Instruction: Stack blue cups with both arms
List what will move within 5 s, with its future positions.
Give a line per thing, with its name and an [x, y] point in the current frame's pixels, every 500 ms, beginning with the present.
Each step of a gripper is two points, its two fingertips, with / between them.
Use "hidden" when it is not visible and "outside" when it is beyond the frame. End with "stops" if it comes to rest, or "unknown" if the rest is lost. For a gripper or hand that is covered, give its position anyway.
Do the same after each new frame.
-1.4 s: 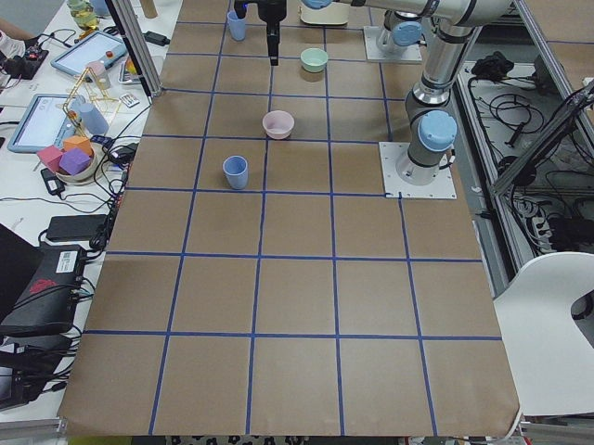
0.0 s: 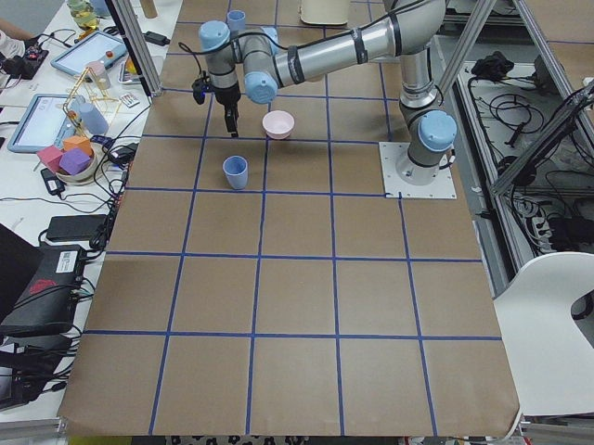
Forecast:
blue cup: [236, 172] [236, 172] [235, 142] [233, 107] [252, 89] [285, 86] [318, 82] stops
blue cup: [237, 25] [237, 25] hidden hidden hidden hidden [237, 25] [240, 21] [243, 17] [248, 15] [269, 25]
left gripper: [235, 137]/[234, 132] [237, 167]/[236, 162] [236, 139]/[235, 135] [234, 101]/[234, 98] [252, 83]/[252, 79] [285, 79]/[284, 75] [317, 74]/[316, 71] [309, 72]/[308, 68] [300, 69]/[299, 66] [290, 66]/[290, 62] [278, 60]/[278, 57]
right gripper: outside outside outside outside outside outside [234, 19]/[234, 16] [237, 13]/[237, 11] [240, 8]/[240, 5] [245, 5]/[245, 3] [266, 17]/[266, 14]

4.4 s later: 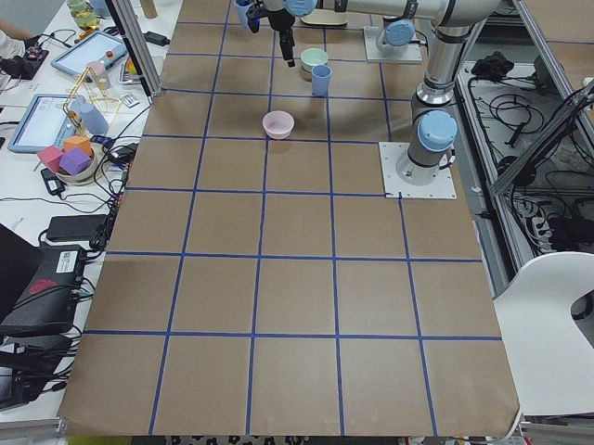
blue cup: [245, 13] [266, 24] [291, 33] [309, 43] [316, 51] [318, 54] [318, 57] [319, 60] [321, 67] stops
left gripper: [292, 67]/[291, 63] [279, 61]/[279, 57] [273, 64]/[273, 60] [272, 66]/[272, 63] [278, 66]/[278, 62] [294, 63]/[294, 60] [293, 62]/[293, 58] [289, 61]/[289, 58] [281, 63]/[281, 60] [288, 56]/[288, 52] [290, 54]/[290, 50]
right gripper: [242, 4]/[242, 1] [263, 15]/[263, 12] [288, 24]/[288, 22] [306, 33]/[305, 30] [314, 42]/[314, 39] [315, 44]/[315, 41] [316, 47]/[316, 44] [316, 51]/[316, 48] [318, 56]/[319, 51] [297, 35]/[298, 30] outside

